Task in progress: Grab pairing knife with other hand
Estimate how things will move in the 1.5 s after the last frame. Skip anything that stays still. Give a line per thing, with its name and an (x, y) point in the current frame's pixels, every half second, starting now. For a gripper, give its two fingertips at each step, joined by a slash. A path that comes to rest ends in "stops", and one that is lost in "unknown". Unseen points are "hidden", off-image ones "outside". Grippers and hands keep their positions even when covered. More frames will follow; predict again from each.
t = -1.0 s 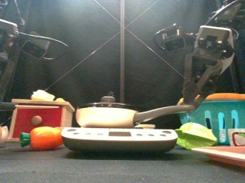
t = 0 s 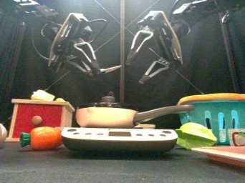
paring knife with dark handle: (106, 71) (113, 68) (118, 70) (120, 72)
left gripper: (100, 73)/(95, 77) (112, 68)/(107, 72) (118, 71)/(112, 74) (119, 72)/(114, 76)
right gripper: (127, 64)/(140, 83) (118, 63)/(131, 80) (112, 61)/(125, 79) (116, 66)/(123, 79)

